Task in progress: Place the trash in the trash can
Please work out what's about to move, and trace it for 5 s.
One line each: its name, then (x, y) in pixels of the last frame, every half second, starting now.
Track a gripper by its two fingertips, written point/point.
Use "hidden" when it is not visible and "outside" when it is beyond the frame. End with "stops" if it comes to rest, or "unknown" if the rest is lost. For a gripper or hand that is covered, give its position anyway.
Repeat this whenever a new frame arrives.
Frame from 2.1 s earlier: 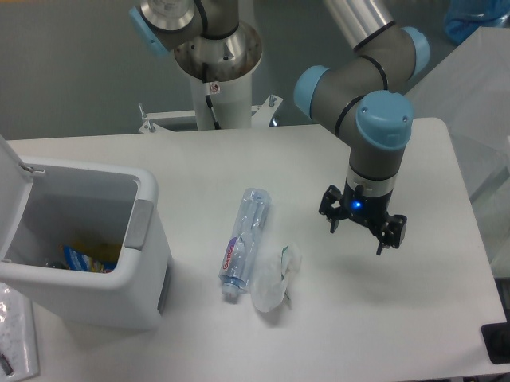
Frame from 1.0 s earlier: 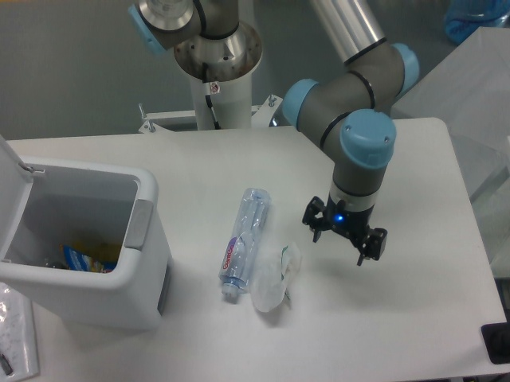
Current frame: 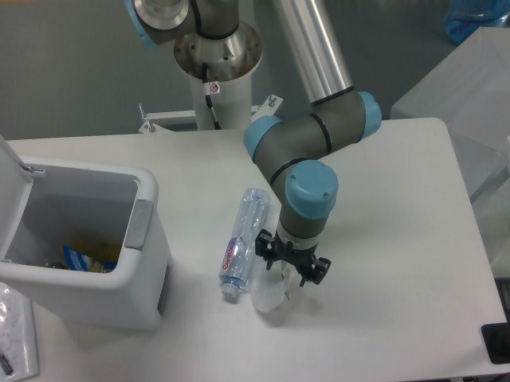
crumpled white plastic wrapper: (276, 279) (281, 285) (279, 292) (244, 278) (153, 223) (68, 209) (70, 232) hidden hidden hidden hidden
gripper: (304, 282)/(269, 265) (288, 280)/(288, 280) (307, 289)/(307, 289) (274, 279)/(274, 279) (184, 210)/(184, 210) (75, 201)/(75, 201) (100, 227)/(50, 183) (167, 255)/(114, 216) (269, 305)/(218, 279) (272, 308)/(227, 293) (264, 305)/(221, 292)

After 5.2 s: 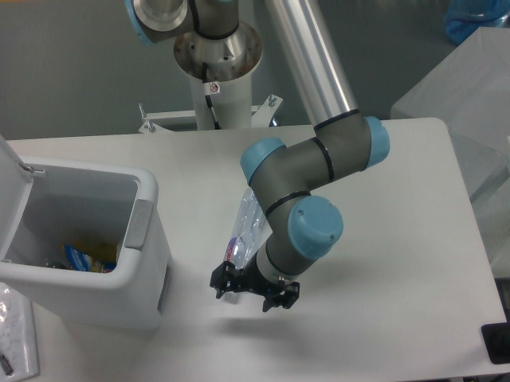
clear plastic bottle: (245, 243) (245, 243) (245, 243) (243, 239) (246, 246) (247, 253) (210, 241) (123, 215) (61, 199) (89, 218) (118, 237)
gripper: (263, 307)/(221, 294) (257, 304)/(216, 292) (242, 300)/(215, 291) (229, 290)/(222, 288) (238, 304)/(235, 303) (248, 308)/(244, 307) (211, 269)/(206, 266) (86, 204)/(80, 198) (1, 210)/outside (45, 249)/outside (137, 276)/(81, 224)

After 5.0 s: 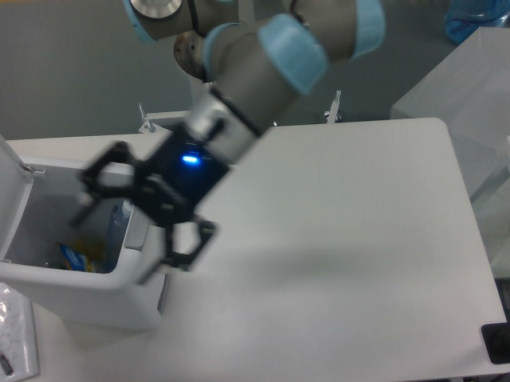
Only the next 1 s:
gripper: (137, 276)/(81, 224) (326, 285)/(269, 254) (400, 277)/(342, 261)

